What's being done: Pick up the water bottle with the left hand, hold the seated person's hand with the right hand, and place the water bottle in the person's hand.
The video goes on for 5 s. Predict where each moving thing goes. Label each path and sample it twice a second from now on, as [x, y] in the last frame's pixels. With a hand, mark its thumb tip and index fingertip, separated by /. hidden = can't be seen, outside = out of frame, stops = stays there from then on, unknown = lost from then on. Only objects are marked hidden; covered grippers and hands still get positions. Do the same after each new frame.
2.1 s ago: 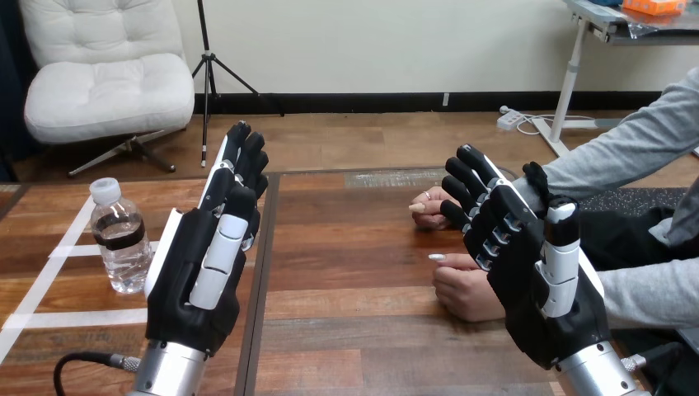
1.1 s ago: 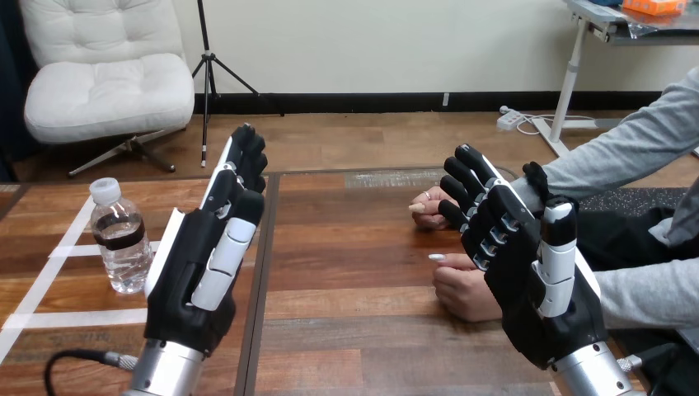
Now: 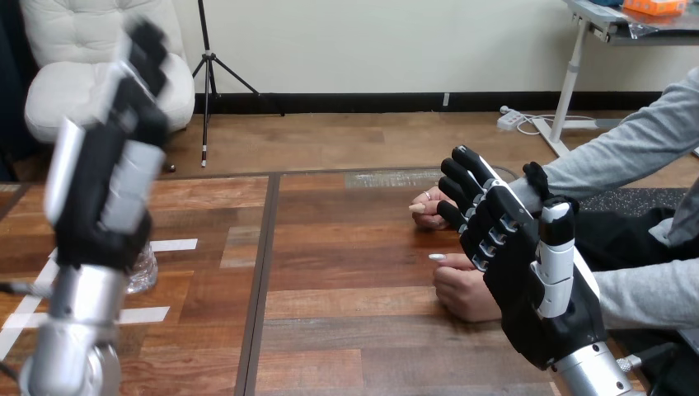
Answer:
left robot hand: [155, 112]/[140, 20] [114, 72]/[96, 0] [63, 46]/[47, 0] [10, 39]/[0, 0] [0, 77]/[0, 5] [6, 96]/[0, 32] [38, 91]/[0, 53] [79, 119]/[0, 75] [120, 148]/[0, 96] [144, 190]/[16, 117] [147, 206]/[25, 141]

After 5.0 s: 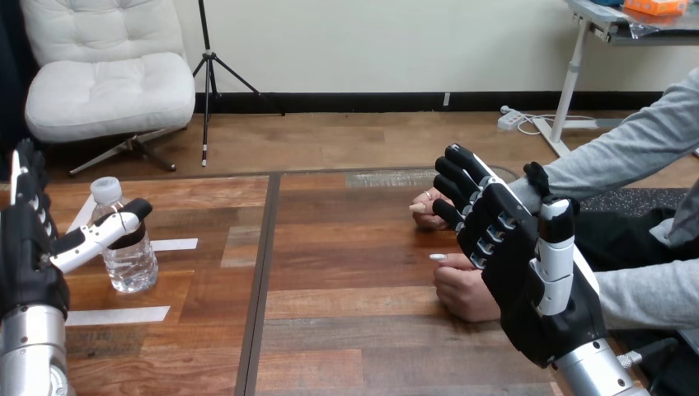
left robot hand: [147, 206]/[25, 141] [152, 216]/[34, 155] [148, 235]/[34, 184] [151, 245]/[40, 197] [151, 243]/[42, 199] [152, 242]/[45, 202] [154, 240]/[49, 203] [160, 233]/[57, 199] [168, 222]/[65, 190] [171, 212]/[68, 185] [170, 208]/[66, 186]

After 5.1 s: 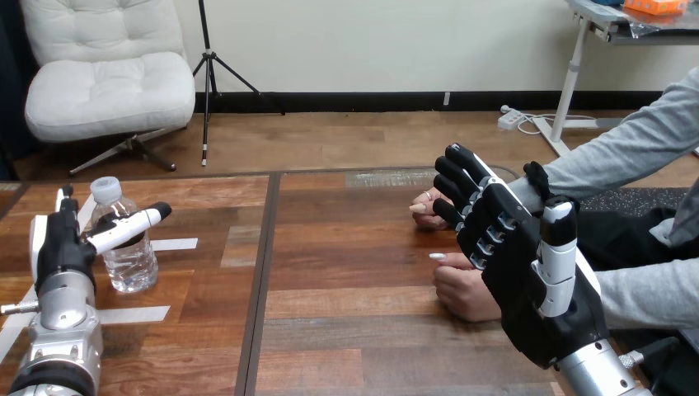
left robot hand: [169, 208]/[66, 187] [169, 213]/[66, 196] [171, 212]/[68, 195] [173, 217]/[70, 199] [173, 229]/[68, 208] stops

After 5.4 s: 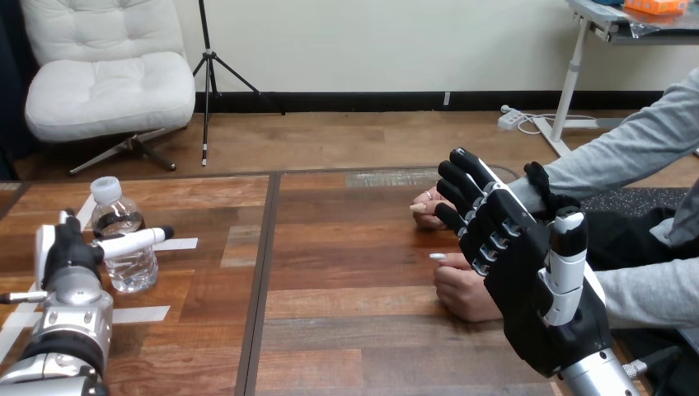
left robot hand: [173, 232]/[67, 211] [161, 226]/[72, 209] [151, 226]/[83, 213] [147, 225]/[88, 214] [147, 225]/[88, 214] [148, 226]/[89, 214] [150, 226]/[91, 214] [154, 226]/[92, 213] [158, 227]/[93, 212] [165, 227]/[93, 210] [172, 227]/[93, 208]

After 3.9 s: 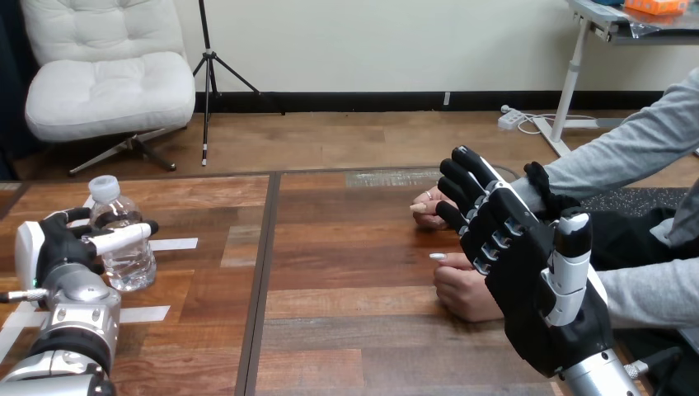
left robot hand: [156, 226]/[93, 212] [163, 227]/[93, 210] [171, 227]/[93, 209] [177, 229]/[95, 209] [181, 228]/[98, 207] [183, 222]/[101, 200] [175, 218]/[99, 199] [160, 215]/[95, 200] [154, 213]/[96, 201] [153, 211]/[100, 203] [154, 209]/[104, 205]

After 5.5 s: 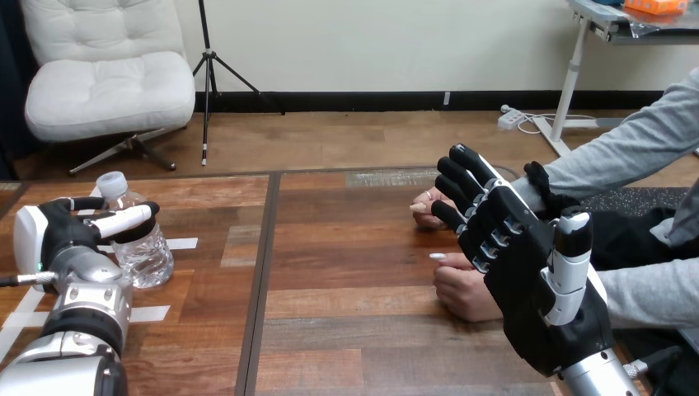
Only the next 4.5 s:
clear water bottle with black label: [135, 232] [135, 231] [134, 222] [134, 214] [138, 209] [141, 200] [152, 194] [170, 194] [185, 210] [195, 235]
left robot hand: [157, 208]/[108, 203] [157, 206]/[108, 202] [158, 199]/[109, 193] [162, 194]/[110, 183] [168, 191]/[117, 174] [172, 185]/[122, 165] [182, 181]/[131, 158] [198, 181]/[146, 158] [212, 195]/[161, 173] [221, 220]/[173, 198]
right robot hand: [575, 212]/[454, 147] [575, 212]/[454, 147] [575, 212]/[454, 147] [575, 211]/[454, 147] [573, 210]/[455, 148] [572, 208]/[457, 148] [544, 225]/[446, 158] [498, 249]/[430, 182] [466, 270]/[429, 199] [454, 282]/[438, 207]

